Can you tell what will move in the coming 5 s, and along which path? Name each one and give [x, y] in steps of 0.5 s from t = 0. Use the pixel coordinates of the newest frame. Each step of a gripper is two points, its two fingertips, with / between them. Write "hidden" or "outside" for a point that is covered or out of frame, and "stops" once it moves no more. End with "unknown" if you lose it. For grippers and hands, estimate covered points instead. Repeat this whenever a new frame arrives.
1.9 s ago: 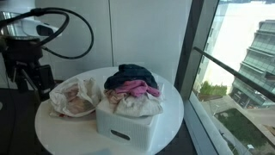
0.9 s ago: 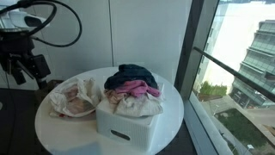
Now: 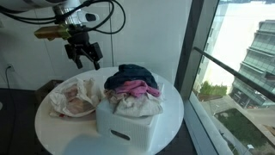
pink garment: [137, 88] [137, 88] [137, 88] [137, 88] [137, 88] [135, 86] [132, 84] [130, 86] [131, 94] [131, 96] [131, 96]
gripper: [98, 69]/[82, 68] [117, 77]/[102, 77] [124, 78]/[109, 79] [126, 82]/[115, 84] [122, 86]/[119, 86] [122, 75]/[120, 75] [123, 52]/[121, 52] [125, 67]/[123, 67] [126, 67]/[116, 68] [125, 72]/[110, 73] [132, 79]/[120, 81]

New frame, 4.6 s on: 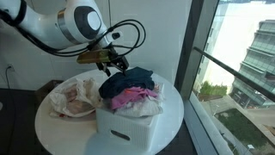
navy blue garment: [127, 81] [127, 82] [127, 81] [119, 68] [97, 53] [67, 52] [42, 50] [44, 51] [56, 54] [62, 61] [61, 71]
gripper: [125, 75]/[110, 76] [132, 80]/[121, 81] [128, 78]/[126, 78] [124, 55]/[123, 55] [92, 15]/[91, 16] [56, 12]/[55, 13] outside [33, 7]/[32, 8] [45, 11]/[44, 11] [54, 22]/[53, 23] [47, 36]/[46, 37]

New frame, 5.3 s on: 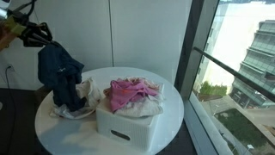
navy blue garment: [61, 75] [68, 90] [66, 97] [71, 99] [69, 104] [66, 107] [58, 106] [49, 105] stops
white plastic bag with red print: [75, 99] [75, 99] [75, 99] [75, 100] [76, 100] [74, 100] [66, 99] [59, 99] stops
gripper: [58, 45]/[57, 46] [63, 71]/[62, 71] [65, 76]/[64, 77] [74, 85]/[73, 85] [74, 98]/[73, 98] [78, 102]/[77, 103] [76, 95]/[69, 100] [66, 89]/[55, 98] [64, 73]/[52, 80] [61, 77]/[48, 82] [62, 78]/[49, 83]

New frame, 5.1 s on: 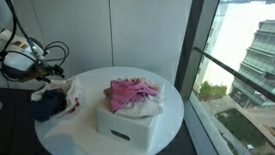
white plastic bag with red print: [58, 98] [58, 98] [58, 98] [58, 98] [58, 98] [58, 98] [58, 98] [58, 98] [58, 98] [58, 99] [64, 100]
gripper: [63, 77]/[50, 82] [70, 83]/[57, 87] [63, 91]/[49, 95] [63, 90]/[50, 96] [71, 84]/[58, 90] [67, 87]/[55, 93] [67, 90]/[54, 96] [69, 89]/[59, 94] [67, 92]/[63, 94] [70, 91]/[70, 91] [69, 87]/[69, 87]

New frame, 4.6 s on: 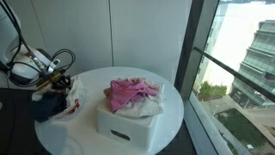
navy blue garment: [48, 106] [49, 106] [51, 108] [52, 110] [56, 109] [59, 107] [62, 106] [66, 105] stops
white plastic bag with red print: [59, 99] [66, 101] [69, 102] [71, 103] [77, 99] [81, 96] [82, 96] stops
gripper: [71, 89]/[70, 90] [69, 87]/[69, 87] [75, 83]/[74, 84] [82, 78]/[82, 78] [89, 74]/[88, 74] [96, 68]/[96, 68] [97, 70]/[94, 74] [88, 63]/[75, 69] [99, 65]/[85, 70] [110, 78]/[96, 79] [120, 86]/[106, 84]

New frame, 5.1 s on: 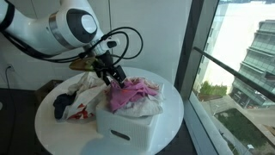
pink garment: [131, 93] [131, 94] [131, 95] [132, 93] [126, 76] [102, 75] [77, 75] [59, 76] [63, 84] [67, 90] [69, 92]
gripper: [123, 87]/[109, 85] [126, 91]/[115, 89] [125, 96]/[121, 95] [125, 92]/[124, 91] [117, 62]/[116, 62] [75, 28]/[74, 28] [43, 30]/[42, 31] [47, 60]/[45, 60] [53, 69]/[52, 70] [62, 78]/[61, 78] [66, 85]/[65, 86]

